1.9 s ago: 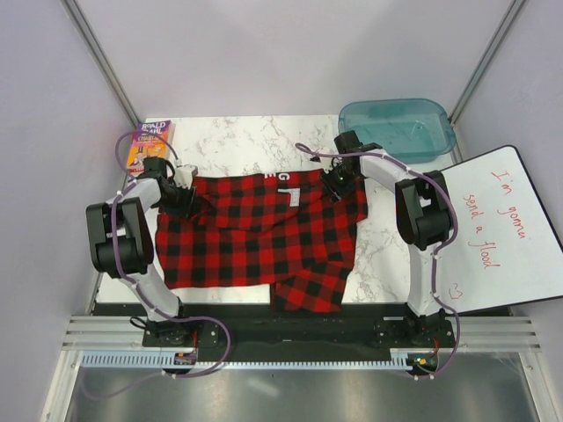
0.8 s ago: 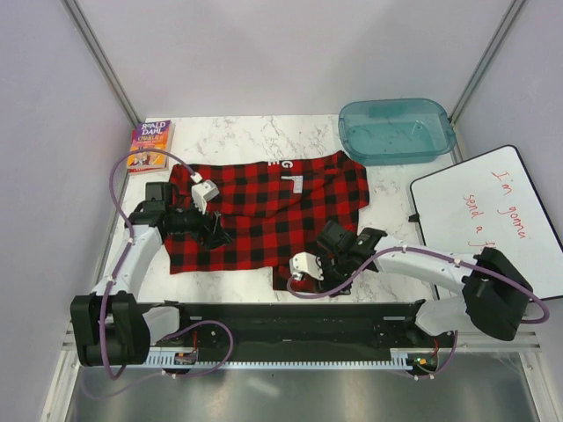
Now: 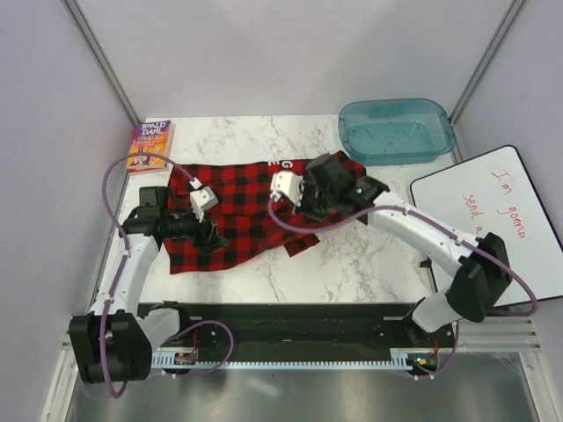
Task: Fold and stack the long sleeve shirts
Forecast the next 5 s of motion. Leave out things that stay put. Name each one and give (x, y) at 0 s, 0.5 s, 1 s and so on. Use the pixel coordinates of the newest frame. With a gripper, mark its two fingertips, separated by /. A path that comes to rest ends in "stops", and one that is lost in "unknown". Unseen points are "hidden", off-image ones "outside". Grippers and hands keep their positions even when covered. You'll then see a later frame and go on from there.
red and black plaid shirt: (260, 210) (259, 209) (259, 209) (259, 208) (259, 208) (259, 208) (259, 209) (262, 211) (266, 216) stops
robot's left gripper: (218, 225)/(229, 242) (258, 239)/(261, 258) (288, 236)/(289, 256) (300, 235)/(299, 254) (301, 243)/(300, 258) (300, 242)/(298, 260) (300, 254)/(300, 254) (318, 258)/(318, 258) (317, 255)/(317, 255) (317, 220)/(317, 220) (311, 206)/(311, 206)
robot's right gripper: (301, 211)/(301, 211) (306, 188)/(306, 188) (301, 186)/(301, 186) (302, 187)/(302, 187) (301, 187)/(301, 187) (301, 187)/(301, 187) (302, 193)/(302, 193) (302, 192)/(313, 171) (342, 189)/(364, 156) (348, 219)/(365, 184) (337, 232)/(349, 199)

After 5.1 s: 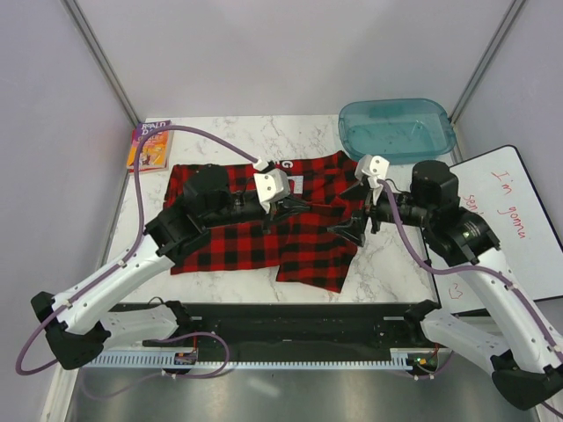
red and black plaid shirt: (267, 219) (267, 219) (267, 216) (268, 213) (271, 203) (274, 193) stops
robot's left gripper: (310, 206)/(310, 206) (267, 186)/(276, 206) (186, 261)/(191, 273) (186, 265)/(189, 277) (185, 265)/(185, 265) (182, 227)/(182, 227) (184, 218)/(184, 218) (184, 208)/(184, 208) (186, 211)/(186, 211) (190, 209)/(190, 209) (188, 204)/(188, 204)
robot's right gripper: (328, 228)/(338, 197) (323, 203)/(323, 203) (318, 177)/(318, 177) (317, 166)/(317, 166) (319, 152)/(319, 152) (296, 104)/(296, 104) (271, 83)/(271, 83) (268, 74)/(268, 74) (285, 90)/(285, 90) (299, 87)/(299, 87) (306, 101)/(306, 101)

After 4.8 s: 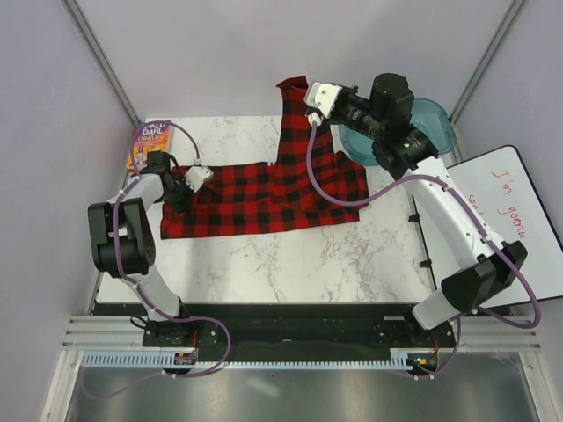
red and black plaid shirt: (274, 188) (272, 191) (268, 194) (266, 195) (266, 194) (266, 197) (268, 197) (271, 191) (272, 188) (266, 195) (265, 196)
robot's left gripper: (189, 210)/(189, 210) (183, 194)/(197, 205) (231, 116)/(247, 145) (262, 127)/(268, 145) (266, 138)/(266, 138) (269, 157)/(269, 157) (270, 152)/(270, 152) (281, 107)/(281, 107) (277, 86)/(277, 86) (262, 141)/(262, 141) (231, 172)/(231, 172)
robot's right gripper: (310, 88)/(310, 88) (305, 104)/(305, 104) (282, 126)/(282, 126) (270, 136)/(270, 136) (319, 140)/(330, 123) (338, 164)/(341, 162) (334, 180)/(336, 179) (343, 172)/(346, 171) stops

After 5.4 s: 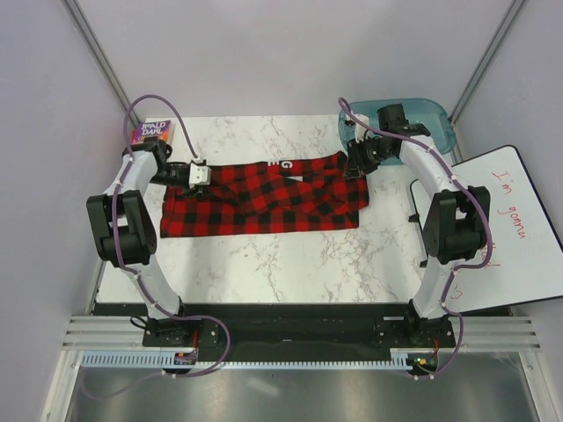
red and black plaid shirt: (265, 196) (265, 196) (264, 197) (248, 212) (234, 220) (233, 216) (259, 207) (276, 204) (275, 203) (273, 219) (273, 230)
robot's left gripper: (218, 181)/(217, 194) (198, 172)/(199, 191) (215, 191)/(218, 204) (198, 210)/(203, 223) (197, 208)/(210, 230) (205, 219)/(213, 237) (238, 225)/(243, 243) (268, 202)/(278, 219) (198, 195)/(217, 203) (206, 210)/(222, 224) (227, 251)/(229, 256)
robot's right gripper: (343, 177)/(346, 175) (330, 189)/(332, 188) (324, 195)/(325, 194) (310, 190)/(310, 189) (287, 154)/(288, 153) (293, 119)/(297, 117) (329, 158)/(331, 156) (315, 165)/(316, 164) (287, 183)/(288, 182) (294, 211)/(293, 208) (311, 187)/(312, 185)

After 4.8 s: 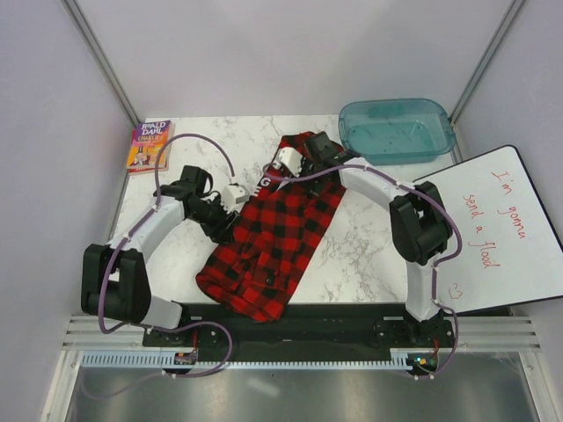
red and black plaid shirt: (273, 230) (279, 232) (279, 226) (274, 218) (274, 218) (274, 211) (275, 199) stops
robot's left gripper: (228, 232)/(233, 241) (233, 262)/(233, 264) (229, 238)/(235, 245) (232, 219)/(240, 222) (242, 202)/(248, 203) (248, 208)/(253, 208) (248, 189)/(255, 189) (241, 146)/(257, 166) (240, 249)/(241, 277) (245, 259)/(240, 286) (249, 264)/(247, 270)
robot's right gripper: (305, 192)/(308, 185) (318, 201)/(318, 200) (303, 178)/(303, 178) (284, 155)/(285, 154) (290, 170)/(290, 170) (300, 195)/(300, 195) (298, 177)/(301, 176) (291, 139)/(308, 111) (320, 279)/(312, 254) (315, 286)/(306, 266) (305, 273)/(303, 268)

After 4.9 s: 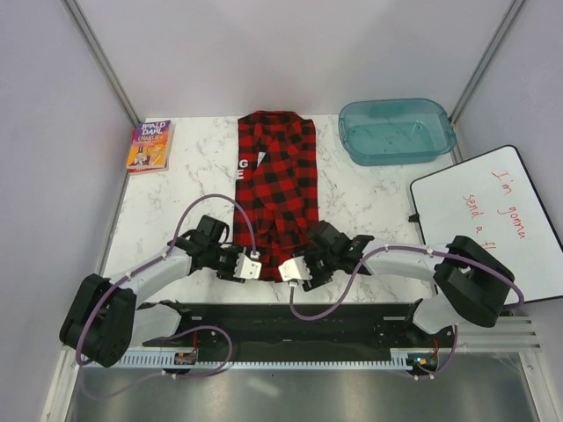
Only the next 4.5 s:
red and black plaid shirt: (275, 198) (275, 200) (274, 206) (275, 192) (275, 180) stops
robot's left gripper: (249, 262)/(246, 275) (246, 272)/(246, 272) (248, 280)/(248, 280) (251, 205)/(251, 205) (253, 190)/(253, 191) (230, 172)/(236, 182) (237, 195)/(245, 202) (237, 200)/(245, 206) (238, 199)/(248, 206) (261, 224)/(269, 220)
robot's right gripper: (309, 280)/(302, 264) (305, 273)/(305, 273) (306, 274)/(306, 274) (296, 199)/(296, 199) (299, 184)/(299, 184) (305, 172)/(311, 152) (295, 201)/(295, 201) (285, 201)/(287, 198) (276, 187)/(287, 180) (276, 200)/(289, 196)

